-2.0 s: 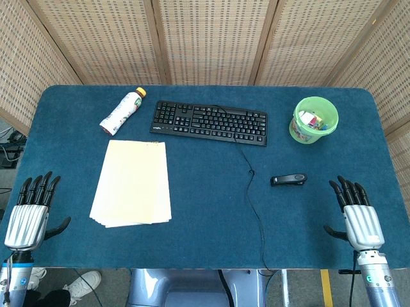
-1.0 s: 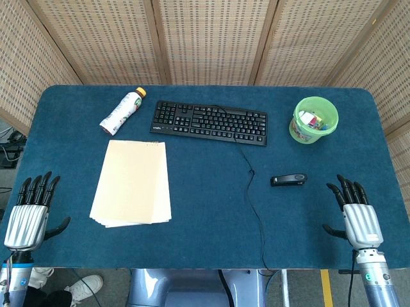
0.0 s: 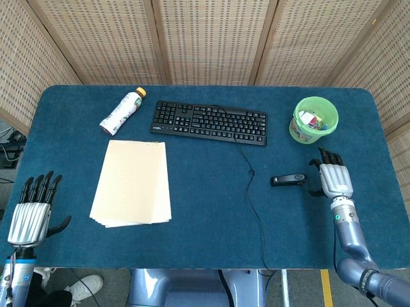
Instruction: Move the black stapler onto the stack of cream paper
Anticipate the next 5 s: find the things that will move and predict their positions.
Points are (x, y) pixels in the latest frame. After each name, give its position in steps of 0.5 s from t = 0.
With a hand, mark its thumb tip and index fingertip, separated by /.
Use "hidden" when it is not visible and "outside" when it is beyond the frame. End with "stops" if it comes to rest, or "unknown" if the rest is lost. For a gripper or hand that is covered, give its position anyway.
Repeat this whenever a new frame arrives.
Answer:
black stapler: (289, 180) (289, 180) (288, 180) (281, 179) (260, 173) (221, 182) (204, 195) (208, 199) stops
left robot hand: (70, 216)/(61, 175) (72, 216)/(64, 176) (73, 217)/(66, 177) (74, 217)/(66, 177) (69, 214)/(59, 174) (66, 213)/(56, 172) (67, 214)/(57, 173) (67, 214)/(58, 173) (69, 216)/(60, 175) (74, 218)/(67, 177) (86, 214)/(82, 177)
right robot hand: (309, 191)/(309, 164) (304, 190)/(304, 167) (301, 187)/(301, 170) (293, 186)/(292, 169) (273, 180)/(271, 162) (232, 188)/(231, 171) (216, 200)/(214, 182) (224, 204)/(218, 177) (256, 196)/(251, 155) (291, 203)/(291, 160) (319, 218)/(325, 175)

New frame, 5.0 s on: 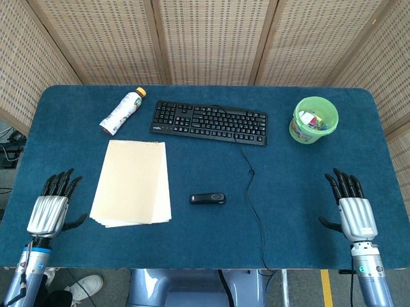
black stapler: (208, 199) (208, 199) (208, 199) (208, 199) (208, 199) (209, 198) (183, 174) (141, 163) (120, 166) (126, 176) (128, 182)
left robot hand: (86, 214)/(82, 177) (122, 193)/(122, 162) (164, 195)/(170, 166) (190, 206)/(199, 175) (205, 209)/(210, 184) (210, 209)/(216, 187) (183, 188)/(188, 164) (141, 179)/(145, 153) (119, 183)/(123, 157) (126, 190)/(131, 166) (131, 192)/(135, 166)
right robot hand: (319, 218)/(325, 175) (326, 216)/(334, 173) (334, 212)/(346, 169) (338, 209)/(352, 168) (338, 207)/(354, 166) (340, 207)/(356, 168) (337, 208)/(351, 169) (332, 211)/(344, 172) stops

